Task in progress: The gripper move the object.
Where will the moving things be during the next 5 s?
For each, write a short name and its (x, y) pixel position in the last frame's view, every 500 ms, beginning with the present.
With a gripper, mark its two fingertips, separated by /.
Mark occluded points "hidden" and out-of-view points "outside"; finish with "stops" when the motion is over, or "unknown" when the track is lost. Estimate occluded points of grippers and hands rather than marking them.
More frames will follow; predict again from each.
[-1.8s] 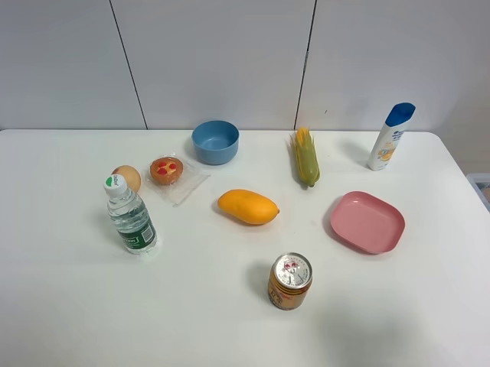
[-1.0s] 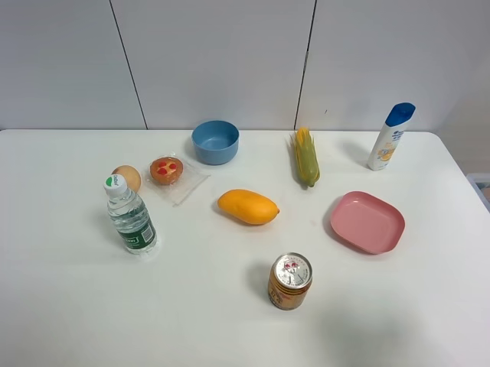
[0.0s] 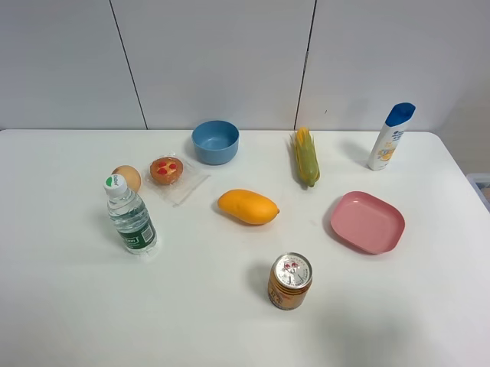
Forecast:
black robot gripper: outside outside outside (442, 154)/(461, 140) (400, 159)/(409, 143) (382, 173)/(386, 152) (372, 168)/(377, 147) (363, 156)/(368, 137) (357, 156)/(368, 138) stops

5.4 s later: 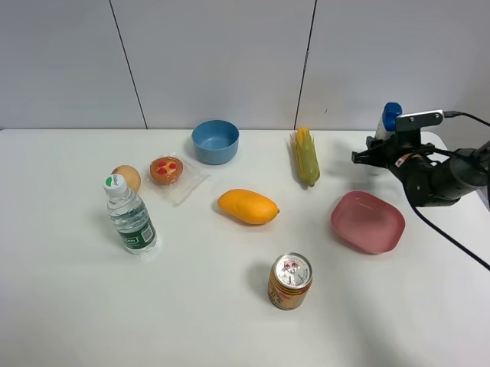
white shampoo bottle with blue cap: (385, 138) (367, 109) (315, 78) (208, 115) (188, 145) (177, 176) (183, 195) (188, 205) (188, 210) (187, 213) (187, 215)
black robot gripper: (352, 158)/(368, 141) (338, 129)/(355, 114) (289, 91)/(314, 86) (183, 138)/(214, 123) (166, 165)/(196, 149) (157, 192)/(186, 176) (162, 209)/(191, 192) (169, 217)/(197, 201) (168, 221)/(198, 201) (165, 225)/(198, 200) (162, 227)/(197, 196)

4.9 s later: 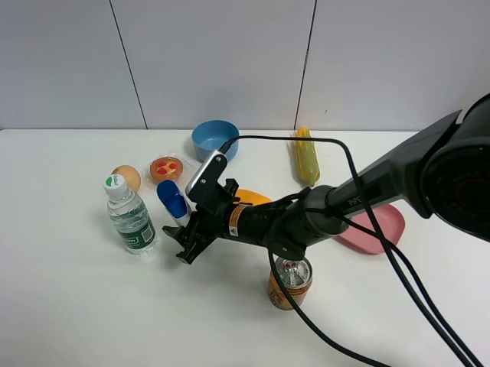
black robot gripper: (163, 229)/(198, 199) (159, 222)/(194, 189) (159, 217)/(191, 183) (149, 187)/(181, 152) (159, 143)/(198, 106) (226, 125)/(268, 91) (260, 115)/(305, 83) outside outside outside outside

